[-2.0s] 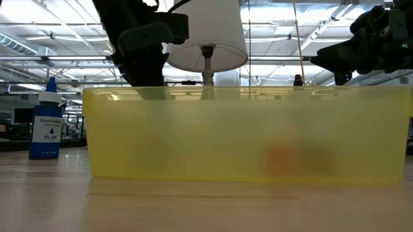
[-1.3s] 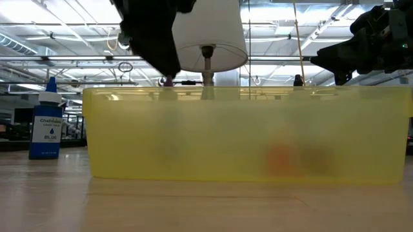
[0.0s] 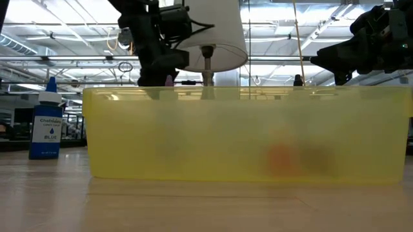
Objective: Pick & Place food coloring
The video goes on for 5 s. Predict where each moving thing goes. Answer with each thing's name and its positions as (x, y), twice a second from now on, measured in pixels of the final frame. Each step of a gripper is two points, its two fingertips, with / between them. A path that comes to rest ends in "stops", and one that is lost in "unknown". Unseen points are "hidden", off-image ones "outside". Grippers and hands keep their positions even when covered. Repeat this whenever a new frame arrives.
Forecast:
robot's left gripper: (169, 112)/(175, 109) (170, 125)/(175, 127) (172, 127)/(176, 130) (174, 131)/(175, 136) (173, 142)/(175, 147) (172, 144)/(173, 149) (173, 141)/(174, 146) (171, 142)/(171, 147) (171, 142)/(171, 147) (171, 143)/(171, 146) (174, 142)/(175, 145)

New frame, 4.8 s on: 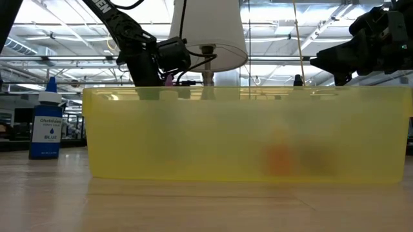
small dark food coloring bottle: hidden hidden hidden hidden hidden hidden (199, 52) (217, 47) hidden hidden hidden
robot's left gripper: (174, 142)/(174, 144) (174, 142)/(175, 145) (175, 141)/(177, 144) (176, 141)/(177, 144) (176, 142)/(177, 143) (177, 134)/(177, 135) (191, 82)/(191, 82) (221, 25)/(222, 22) (238, 73)/(238, 71) (231, 130)/(230, 130) (230, 138)/(231, 139)

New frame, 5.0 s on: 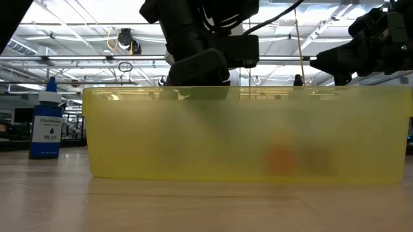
robot's left gripper: (230, 138)/(231, 139) (237, 126)/(238, 127) (228, 84)/(228, 86) (186, 110)/(191, 114) (188, 129)/(192, 134) (182, 141)/(186, 146) (184, 143)/(186, 146) (188, 142)/(190, 145) (188, 143)/(190, 145) (189, 139)/(190, 140) (202, 83)/(201, 82)

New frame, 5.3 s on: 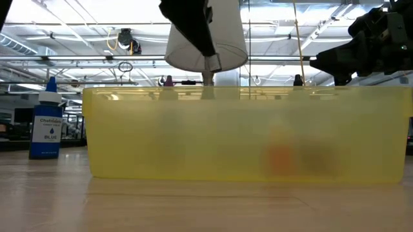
robot's left gripper: (216, 59)/(215, 57) (219, 106)/(217, 106) (209, 133)/(207, 133) (208, 138)/(207, 138) (208, 138)/(208, 138) (208, 138)/(209, 138) (211, 136)/(211, 137) (226, 97)/(227, 93) (207, 74)/(207, 70) (152, 85)/(160, 84) (136, 102)/(145, 102)

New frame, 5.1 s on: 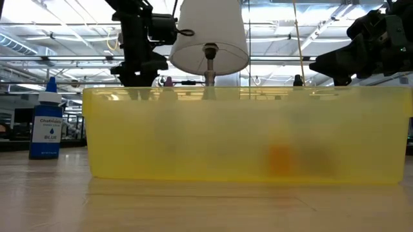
green food coloring bottle: hidden hidden hidden hidden hidden hidden hidden (148, 57) (184, 24) (239, 49) (245, 88)
robot's left gripper: (136, 104)/(145, 104) (129, 106)/(138, 107) (123, 126)/(131, 129) (128, 127)/(136, 129) (130, 126)/(138, 129) (132, 126)/(137, 128) (128, 116)/(132, 117) (138, 77)/(143, 72) (177, 9)/outside (237, 43)/(239, 38) (244, 82)/(246, 82)

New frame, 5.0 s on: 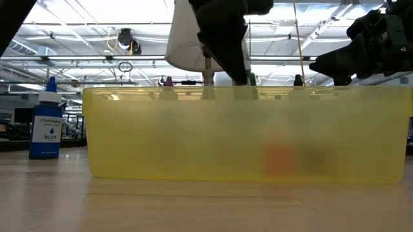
green food coloring bottle: (245, 88) (250, 106) (256, 119) (259, 121) stops
robot's left gripper: (244, 82)/(246, 82) (248, 102)/(250, 103) (251, 112)/(254, 113) (249, 95)/(258, 92) (172, 59)/(174, 55) (126, 112)/(122, 118) (137, 129)/(128, 133) (143, 130)/(135, 134) (141, 143)/(133, 149) (140, 143)/(132, 149) (137, 146)/(132, 148)

